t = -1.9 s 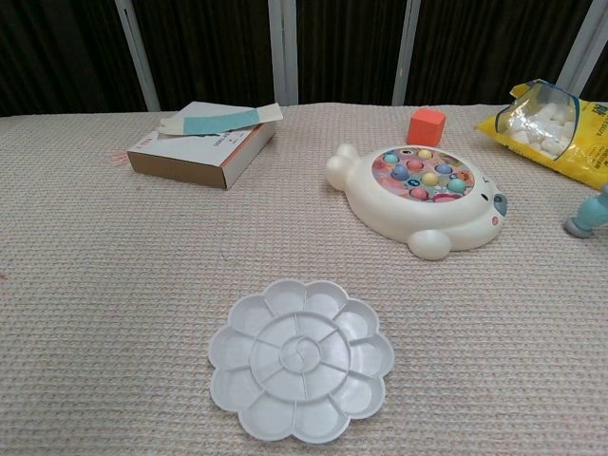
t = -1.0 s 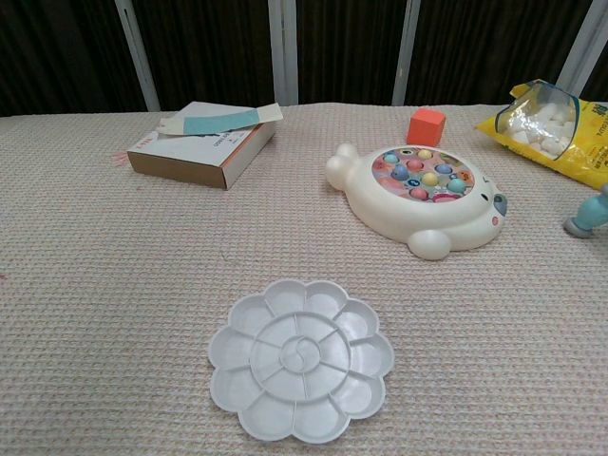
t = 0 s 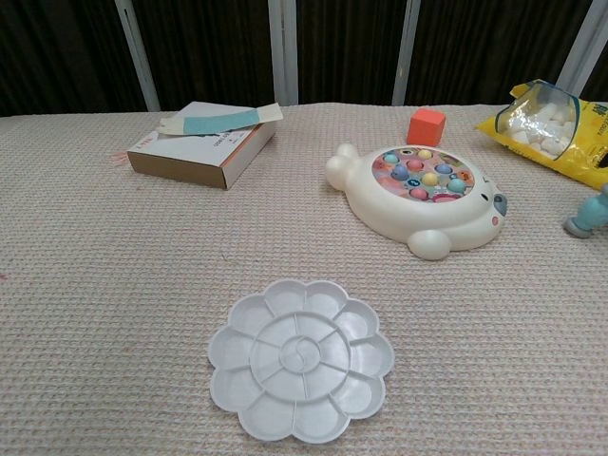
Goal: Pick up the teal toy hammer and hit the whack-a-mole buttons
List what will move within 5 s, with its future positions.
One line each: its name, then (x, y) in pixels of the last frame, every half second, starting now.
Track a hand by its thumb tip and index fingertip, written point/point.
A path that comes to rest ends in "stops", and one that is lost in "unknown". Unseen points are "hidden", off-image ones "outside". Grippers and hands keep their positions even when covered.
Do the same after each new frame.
teal toy hammer: (605, 217) (605, 217) (605, 214) (605, 215) (605, 216) (605, 215) (604, 210) (587, 187) (524, 144) (469, 150) (487, 154)
five-fingered robot hand: outside (606, 217)/(599, 197) outside (606, 219)/(594, 199) (606, 222)/(596, 201) (606, 224)/(598, 202) (606, 220)/(598, 207) (588, 197)/(575, 193) (524, 150)/(521, 159) (469, 157)/(458, 158) (485, 160)/(474, 162)

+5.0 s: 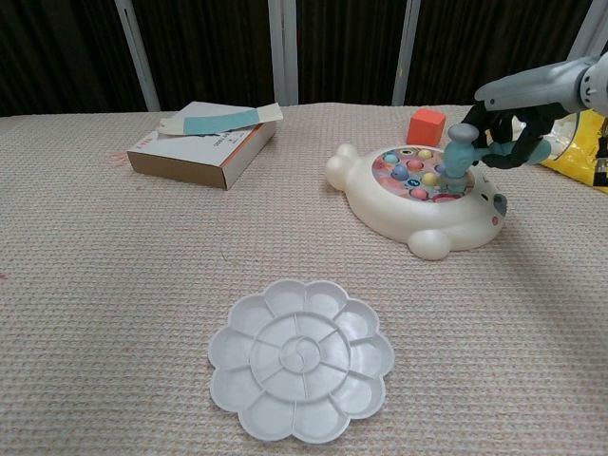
teal toy hammer: (487, 154) (486, 153) (462, 142) (451, 151) (470, 147) (533, 161) (569, 198) (589, 218) (597, 225) (602, 237) (602, 233)
five-fingered robot hand: (485, 160)/(474, 162) (484, 160)/(473, 162) (460, 147)/(450, 151) (448, 157)/(439, 160) (468, 155)/(458, 158) (530, 169)/(518, 171) (566, 206)/(554, 206) (588, 226)/(576, 225) (598, 234)/(583, 223) (606, 235)/(585, 222) (606, 232)/(573, 212)

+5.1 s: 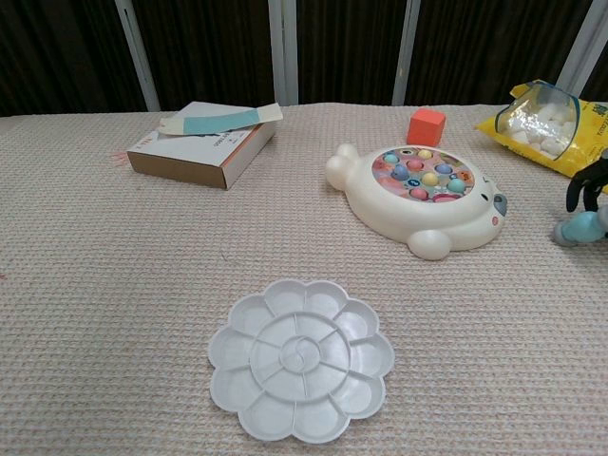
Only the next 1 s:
five-fingered robot hand: (606, 232)/(570, 210) (604, 227)/(554, 190) (595, 222)/(547, 185)

